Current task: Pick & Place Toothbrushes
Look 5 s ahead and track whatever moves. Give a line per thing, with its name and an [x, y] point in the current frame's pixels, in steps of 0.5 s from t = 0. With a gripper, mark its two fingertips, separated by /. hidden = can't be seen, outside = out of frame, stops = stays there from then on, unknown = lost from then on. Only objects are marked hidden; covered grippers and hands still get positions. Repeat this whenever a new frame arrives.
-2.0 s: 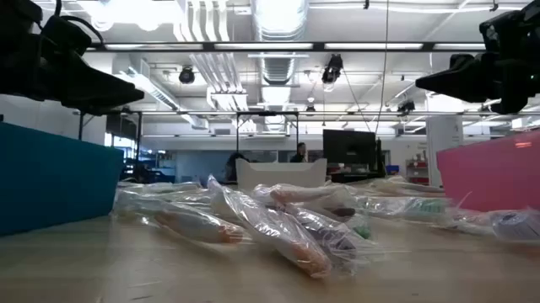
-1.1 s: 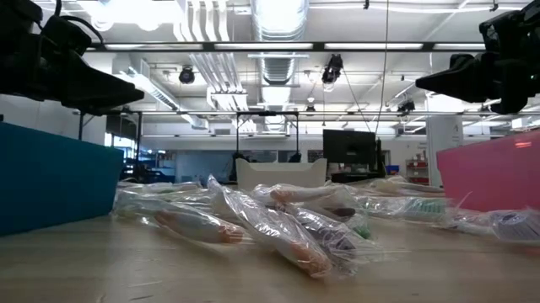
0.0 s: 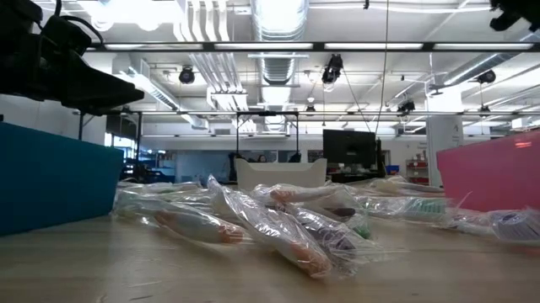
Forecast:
robot's right gripper: outside outside outside [385, 42]/[385, 42] [399, 90]/[402, 91] [415, 130]/[418, 130] [425, 161]/[428, 160] [427, 176]/[431, 176] [441, 207]/[445, 204] [435, 197]/[436, 197] [434, 195]/[434, 195]

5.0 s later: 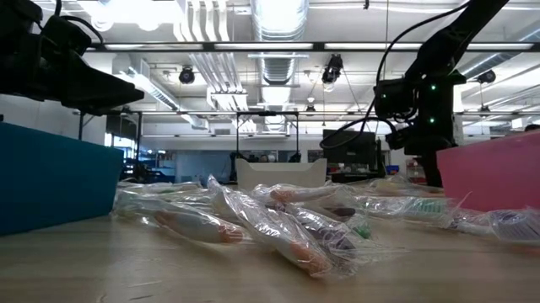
wrapped white and purple toothbrush: [420, 187] [403, 171] [354, 121] [305, 121] [286, 137] [280, 152] [280, 163] [279, 167] [279, 168] hidden hidden
robot's right gripper: [434, 195]/[434, 195] [401, 166]/[401, 166] [342, 115]/[342, 115] [300, 118]/[300, 118] [279, 137]/[279, 137] [282, 149]/[282, 149] [282, 168]/[282, 168] [283, 171]/[283, 171] [282, 171]/[283, 171] [284, 154]/[288, 156] [312, 113]/[314, 117]

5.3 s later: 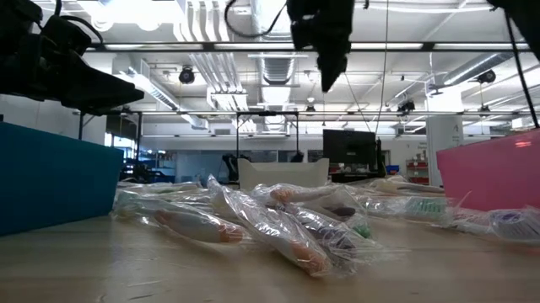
wrapped white and green toothbrush: [384, 187] [384, 187] [384, 187] [384, 187] [384, 187] [384, 187] [383, 186] [379, 181] [374, 151] [379, 125] [386, 132]
wrapped pale toothbrush: [364, 187] [364, 187] [364, 187] [364, 187] [364, 187] [366, 187] [369, 187] [371, 183] [364, 172] [360, 162] [362, 165]
robot's right gripper: [328, 83]/[329, 87] [355, 65]/[355, 67] [376, 114]/[376, 114] [374, 144]/[377, 145] [378, 176]/[382, 176] [384, 194]/[387, 194] [393, 201]/[394, 200] [388, 193]/[388, 193] [379, 158]/[380, 158] [383, 122]/[383, 122] [391, 133]/[391, 133]

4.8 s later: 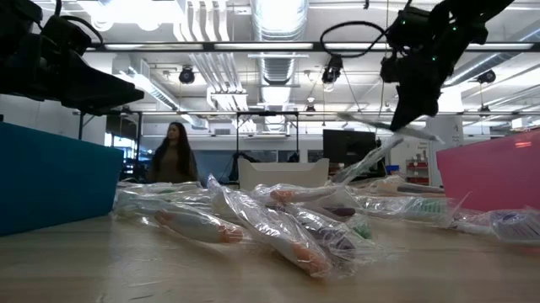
wrapped white and green toothbrush: [391, 128] [380, 137] [382, 147] [383, 174] [385, 185] [386, 185] [379, 162] [378, 104] [403, 50] [439, 35] [478, 29]
wrapped pale toothbrush: [364, 163] [358, 167] [354, 180] [351, 185] stops
robot's right gripper: [391, 131]/[392, 131] [386, 142]/[386, 142] [386, 144]/[387, 146] [386, 149]/[388, 152] [389, 185]/[392, 188] [390, 193]/[391, 194] [383, 171]/[383, 171] [376, 106]/[376, 108] [398, 34]/[397, 37] [437, 23]/[435, 26] outside/[538, 56]

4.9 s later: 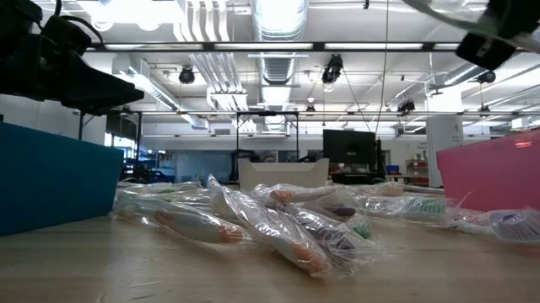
wrapped white and green toothbrush: [468, 24] [519, 53] [532, 114] hidden hidden hidden hidden hidden hidden hidden hidden
robot's left gripper: [140, 110]/[131, 105] [140, 110]/[131, 105] [140, 110]/[131, 105] [140, 110]/[131, 105] [140, 110]/[131, 105] [140, 110]/[131, 105] [140, 110]/[131, 105] [141, 110]/[131, 105] [140, 110]/[131, 105] [135, 110]/[120, 105] [135, 98]/[118, 95]
robot's right gripper: [512, 43]/[509, 47] outside outside outside outside outside outside/[535, 61] [470, 17]/[466, 21] [442, 37]/[442, 37] [470, 28]/[470, 29] [487, 12]/[486, 12]

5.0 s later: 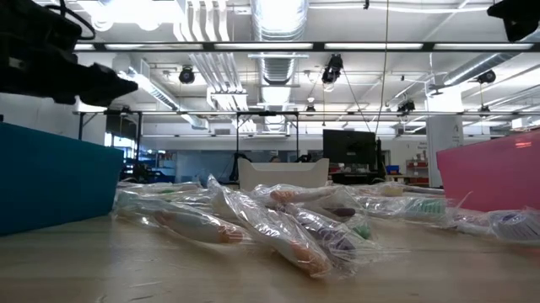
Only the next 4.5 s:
wrapped white and orange toothbrush: [305, 194] [305, 194] [305, 194] [305, 194] [305, 194] [305, 194] [305, 194] [302, 195] [295, 198] [289, 199]
robot's left gripper: [135, 98]/[118, 95] [143, 41]/[129, 24] [153, 23]/[141, 2] [203, 31]/[196, 10] [284, 37]/[286, 15] [317, 76]/[332, 55] [311, 132]/[335, 118] [302, 185]/[329, 178] [299, 201]/[325, 197] [313, 196]/[317, 195]

